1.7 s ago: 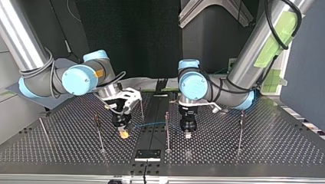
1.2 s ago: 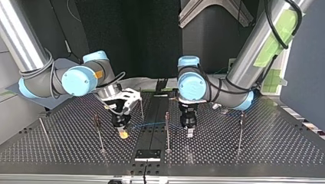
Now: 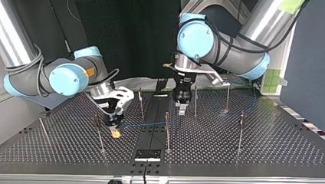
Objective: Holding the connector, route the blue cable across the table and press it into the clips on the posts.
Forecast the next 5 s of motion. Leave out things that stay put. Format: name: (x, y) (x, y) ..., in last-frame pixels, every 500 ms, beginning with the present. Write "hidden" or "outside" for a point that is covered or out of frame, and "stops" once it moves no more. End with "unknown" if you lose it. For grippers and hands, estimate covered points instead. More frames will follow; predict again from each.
robot's left gripper: (180, 110) (167, 103) (156, 103) (151, 113) (147, 120) (146, 126) (147, 130) (148, 129) (149, 126) (151, 116) (153, 108)
robot's right gripper: (120, 129) (118, 127) (114, 127) (114, 127) (114, 127) (114, 127) (114, 127) (114, 127) (114, 127) (118, 119) (120, 106)

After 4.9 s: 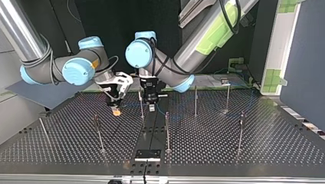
robot's left gripper: (152, 110) (155, 103) (154, 92) (160, 81) (160, 77) (159, 86) (156, 93) (155, 101) (160, 104) (157, 108) (156, 104)
robot's right gripper: (119, 108) (120, 99) (124, 91) (124, 86) (122, 87) (123, 86) (119, 90) (117, 93) (113, 99) (109, 102) (107, 101)

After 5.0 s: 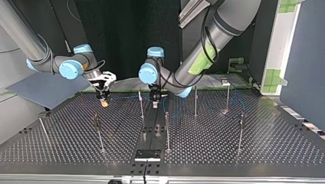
robot's left gripper: (156, 104) (152, 102) (147, 91) (137, 74) (133, 71) (132, 74) (124, 85) (124, 89) (121, 94) (127, 99) (129, 98)
robot's right gripper: (107, 101) (107, 101) (107, 100) (102, 99) (99, 97) stops

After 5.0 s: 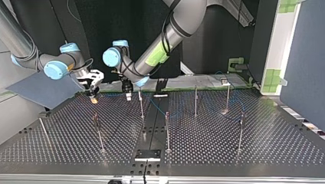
blue cable with connector: (181, 101) (181, 101) (181, 101) (178, 102) (174, 103) (171, 103) (169, 104) stops
robot's left gripper: (129, 98) (128, 98) (126, 98) (122, 100) (116, 100) (114, 103) (112, 111) (117, 120) (123, 128) (123, 125) (122, 120)
robot's right gripper: (97, 98) (97, 98) (97, 99) (91, 107) (81, 113) (74, 117) (65, 121) (68, 121) (67, 122) stops

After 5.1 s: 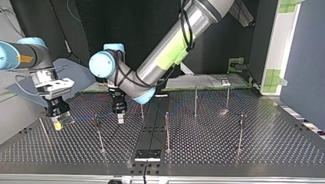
robot's left gripper: (121, 119) (111, 113) (117, 112) (124, 106) (128, 106) (126, 94) (120, 79) (127, 71) (133, 62) (146, 55) (164, 50)

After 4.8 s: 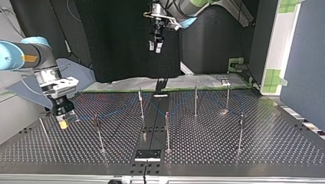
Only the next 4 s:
robot's left gripper: (156, 51) (173, 50) (184, 50) (187, 43) stops

